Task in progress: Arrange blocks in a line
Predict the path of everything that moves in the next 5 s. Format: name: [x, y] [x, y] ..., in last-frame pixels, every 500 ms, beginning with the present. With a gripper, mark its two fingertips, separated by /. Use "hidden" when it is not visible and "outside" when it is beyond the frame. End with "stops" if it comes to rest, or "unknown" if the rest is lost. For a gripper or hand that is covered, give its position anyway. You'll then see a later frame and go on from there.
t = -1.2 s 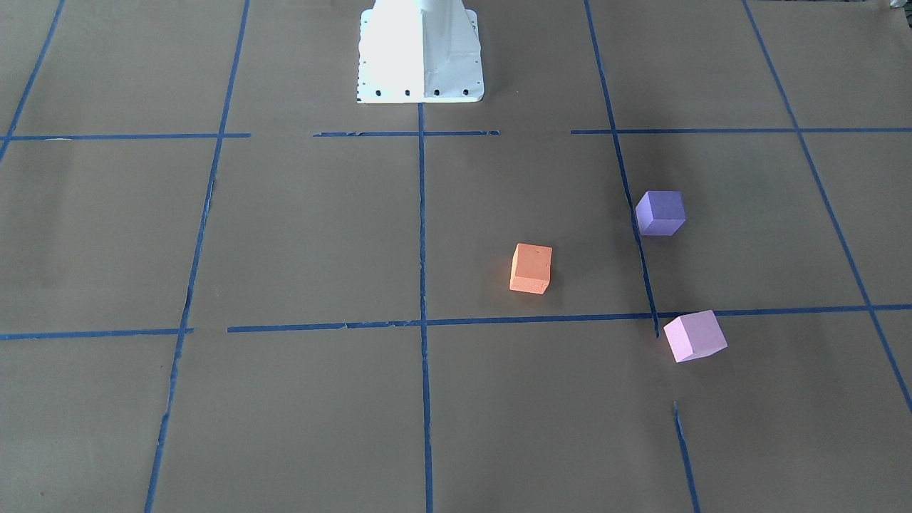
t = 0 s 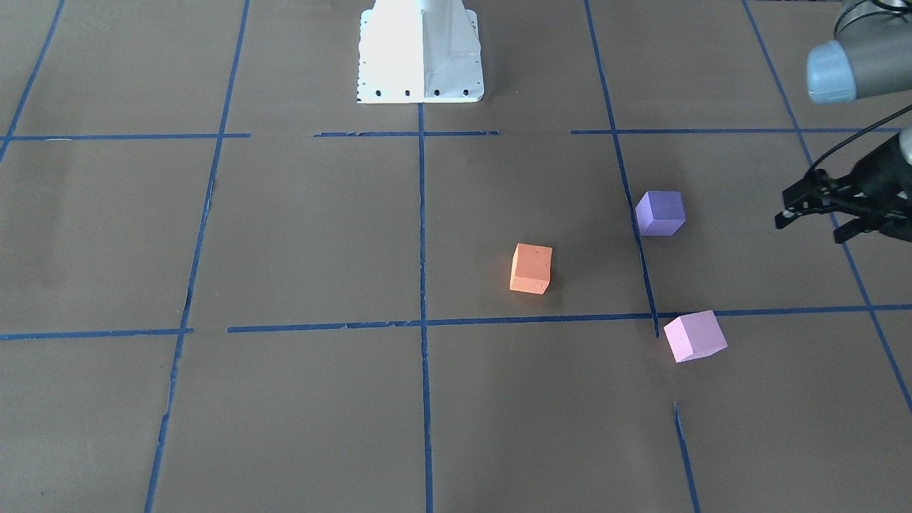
orange cube: [532, 268] [532, 268] [532, 268] [533, 270] [534, 272] [558, 269] [628, 264] [679, 262] stops
robot's left gripper: [831, 239]/[776, 225] [638, 249]/[584, 237] [573, 262]/[523, 253] [562, 274]/[512, 269] [555, 274]/[508, 269] [548, 273]/[520, 270] [651, 266]/[624, 267] [690, 262]/[663, 263] [698, 260]/[656, 262] [756, 260]/[705, 260] outside/[887, 237]

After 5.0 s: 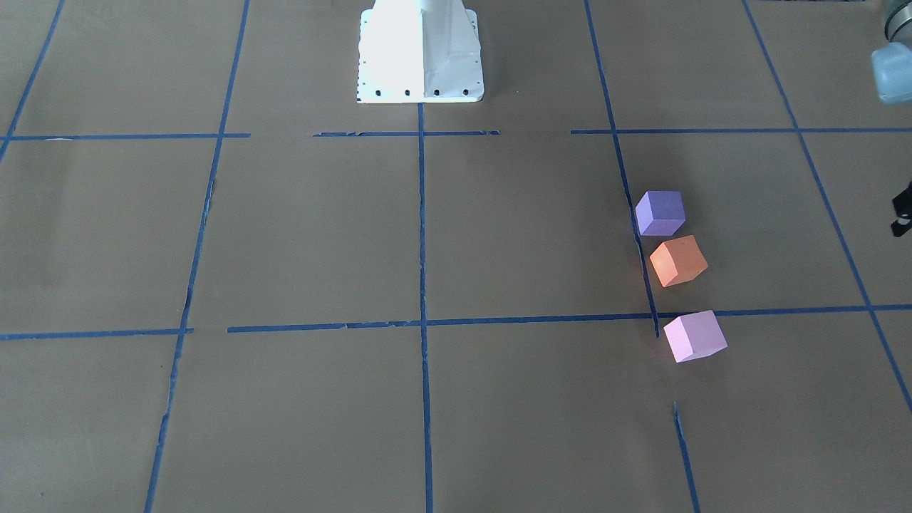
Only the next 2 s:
robot's left gripper: outside/[892, 235] outside outside outside outside

